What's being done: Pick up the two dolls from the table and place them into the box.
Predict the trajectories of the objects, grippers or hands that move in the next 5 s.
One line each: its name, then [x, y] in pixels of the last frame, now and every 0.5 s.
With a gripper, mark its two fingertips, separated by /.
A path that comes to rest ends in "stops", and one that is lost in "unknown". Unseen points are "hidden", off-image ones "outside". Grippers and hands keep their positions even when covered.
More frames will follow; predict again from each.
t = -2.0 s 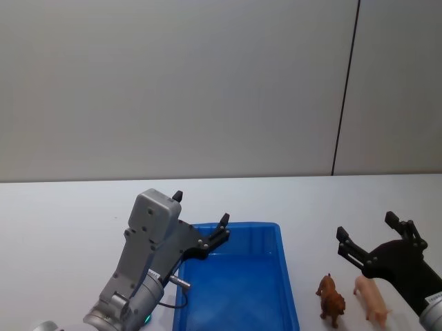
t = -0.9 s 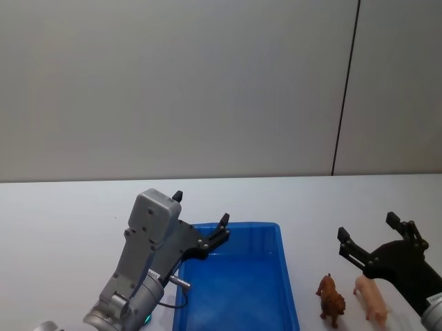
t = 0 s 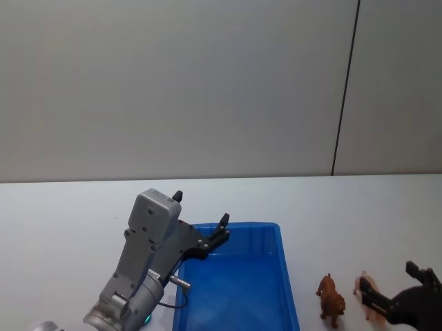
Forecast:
pink toy pig: [372, 299] [372, 299] [372, 299] [372, 299] [371, 291] [340, 262] [308, 232] [266, 245] [215, 286] stops
robot's right gripper: [362, 280]/[405, 265] [369, 302]/[412, 287] [361, 309]/[402, 295] [358, 311]/[386, 302] [363, 303]/[378, 298] [353, 266]/[368, 260] [312, 236]/[326, 228] [252, 248]/[270, 233] [238, 253]/[272, 227] [278, 251]/[315, 227] [303, 277]/[342, 254]

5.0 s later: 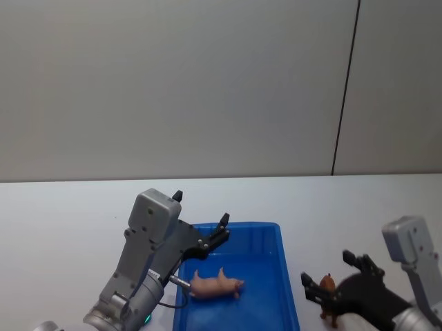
pink toy pig: [215, 286] [215, 286] [215, 286] [215, 286] [215, 286] [215, 286] [216, 284] [219, 274] stops
brown toy lion: [331, 299] [331, 299] [331, 299] [333, 290] [330, 265] [299, 248] [255, 272] [215, 299] stops
robot's left gripper: [179, 194]/[224, 216] [179, 194]/[224, 216] [179, 194]/[224, 216] [179, 194]/[224, 216] [179, 194]/[224, 216] [179, 194]/[224, 216] [179, 194]/[224, 216] [179, 194]/[224, 216] [179, 194]/[224, 216] [170, 197]/[215, 219] [136, 221]/[181, 242]
robot's right gripper: [303, 277]/[342, 254] [316, 304]/[355, 283] [326, 312]/[355, 297] [334, 303]/[348, 296] [332, 280]/[346, 272] [303, 246]/[317, 237] [263, 250]/[284, 235] [264, 257]/[300, 234] [304, 262]/[340, 241] [320, 264]/[357, 244] [325, 265]/[362, 246]

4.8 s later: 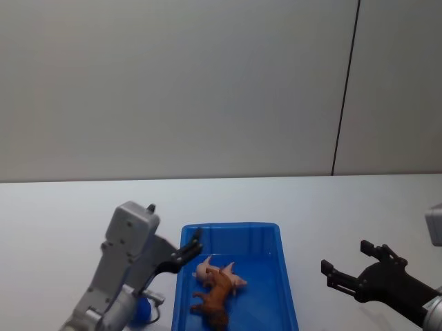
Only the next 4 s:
round blue toy: [137, 310] [137, 310] [137, 310] [137, 310] [137, 310] [135, 305] [148, 277] [180, 265] [206, 284]
robot's left gripper: [150, 209]/[194, 231] [123, 239]/[167, 260] [113, 269]/[156, 288] [113, 282]/[154, 300] [120, 294]/[155, 309] [125, 300]/[146, 308] [132, 266]/[147, 274] [176, 235]/[191, 244] [211, 219]/[243, 243]

